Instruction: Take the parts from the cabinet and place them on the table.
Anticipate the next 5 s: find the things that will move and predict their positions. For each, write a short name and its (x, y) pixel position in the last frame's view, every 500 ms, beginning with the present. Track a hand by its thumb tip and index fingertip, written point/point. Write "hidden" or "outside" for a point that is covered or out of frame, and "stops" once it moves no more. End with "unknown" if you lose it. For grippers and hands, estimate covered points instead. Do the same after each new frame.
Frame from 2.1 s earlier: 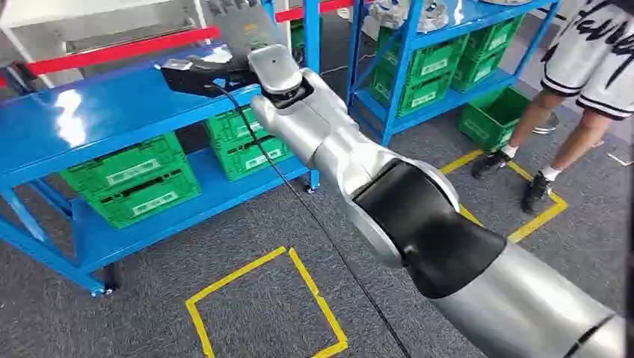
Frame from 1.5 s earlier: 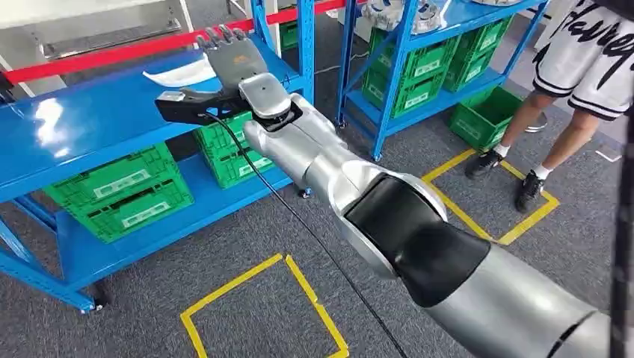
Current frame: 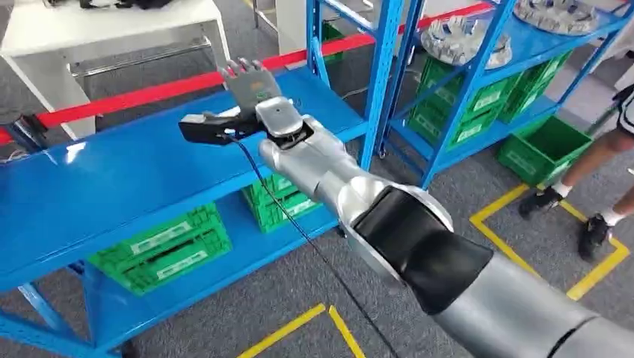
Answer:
white curved plastic part: (238, 118) (243, 133) (248, 148) (251, 152) (254, 155) (245, 164) (227, 176) (231, 181) (240, 183) (251, 182) (263, 182)
grey five-fingered robot hand: (224, 97)/(221, 71) (230, 108)/(226, 82) (236, 119)/(232, 93) (237, 129)/(232, 103) (237, 139)/(232, 113) (238, 150)/(232, 123) (238, 160)/(234, 133) (236, 177)/(228, 151) (241, 191)/(231, 166) (259, 197)/(252, 174) (276, 204)/(273, 182)

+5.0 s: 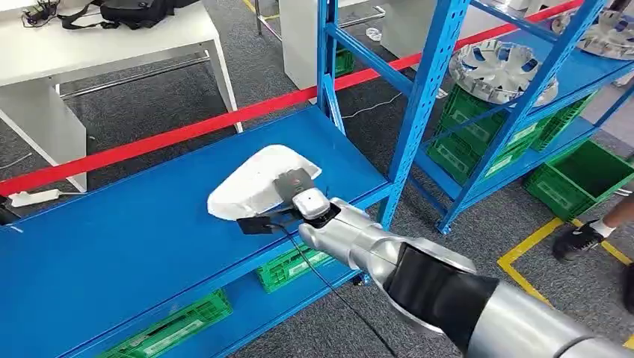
white curved plastic part: (263, 182) (284, 170) (306, 159) (257, 141) (191, 122) (136, 113) (123, 142) (115, 156) (83, 153) (107, 162) (129, 162)
grey five-fingered robot hand: (276, 204)/(273, 182) (290, 189)/(287, 170) (304, 174)/(301, 158) (270, 167)/(267, 150) (223, 161)/(221, 144) (185, 163)/(184, 146) (183, 195)/(180, 181) (183, 210)/(178, 197) (153, 202)/(146, 188) (171, 208)/(166, 195) (185, 211)/(182, 198)

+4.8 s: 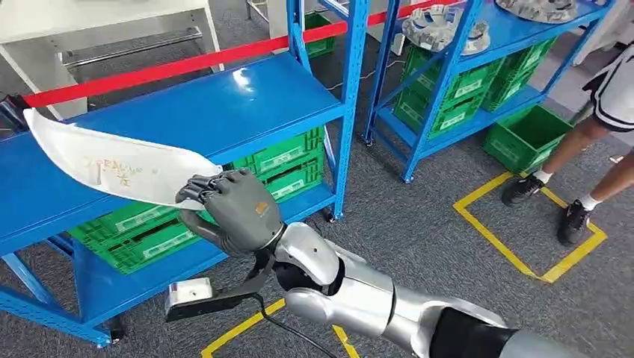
white curved plastic part: (121, 163) (141, 159) (151, 170) (129, 166) (108, 161) (101, 162) (117, 173) (118, 173) (120, 173) (119, 170) (121, 162)
grey five-fingered robot hand: (180, 212)/(176, 199) (193, 211)/(190, 197) (202, 218)/(197, 204) (186, 211)/(181, 197) (169, 205)/(164, 191) (164, 206)/(159, 191) (176, 218)/(170, 203) (178, 216)/(171, 202) (180, 216)/(174, 202) (178, 214)/(172, 199) (179, 204)/(174, 190)

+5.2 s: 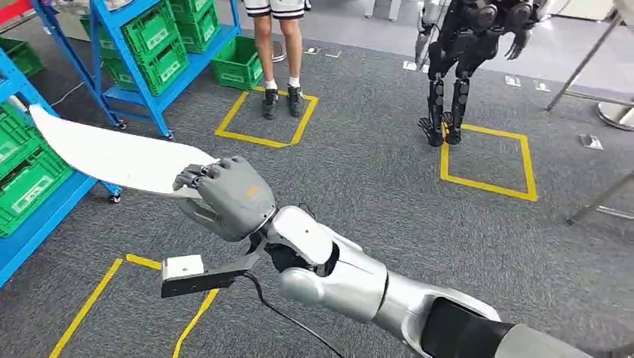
white curved plastic part: (122, 158) (124, 155) (126, 152) (126, 147) (124, 137) (126, 130) (131, 122) (138, 114) (141, 111) (143, 108) (146, 105)
grey five-fingered robot hand: (179, 201)/(174, 186) (180, 200)/(175, 185) (180, 198)/(175, 184) (180, 195)/(176, 180) (180, 187)/(176, 172) (182, 180)/(179, 165) (186, 172)/(184, 156) (191, 164)/(190, 147) (193, 162)/(191, 145) stops

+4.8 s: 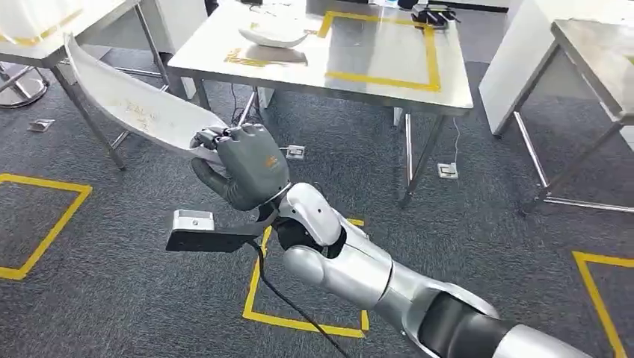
white curved plastic part: (144, 107) (149, 102) (154, 98) (159, 86) (164, 87) (160, 91) (164, 92) (171, 100) (173, 103) stops
grey five-fingered robot hand: (195, 160)/(191, 143) (199, 158)/(195, 142) (202, 157)/(199, 140) (209, 147)/(206, 130) (212, 149)/(210, 133) (210, 152)/(209, 136) (214, 153)/(211, 137) (215, 158)/(213, 142) (217, 161)/(215, 146) stops

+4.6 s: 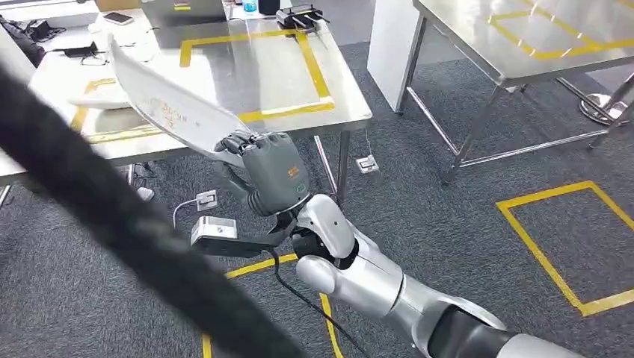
white curved plastic part: (175, 108) (173, 107) (170, 107) (181, 108) (209, 117) (248, 132) (257, 175) (269, 180) (262, 168) (257, 149) (257, 134)
grey five-fingered robot hand: (221, 164)/(215, 148) (219, 164)/(214, 148) (217, 163)/(213, 148) (223, 160)/(219, 145) (241, 157)/(237, 141) (266, 155)/(263, 137) (271, 179)/(266, 155) (259, 116)/(263, 61) (269, 107)/(280, 36) (292, 104)/(318, 26) (348, 126)/(379, 51)

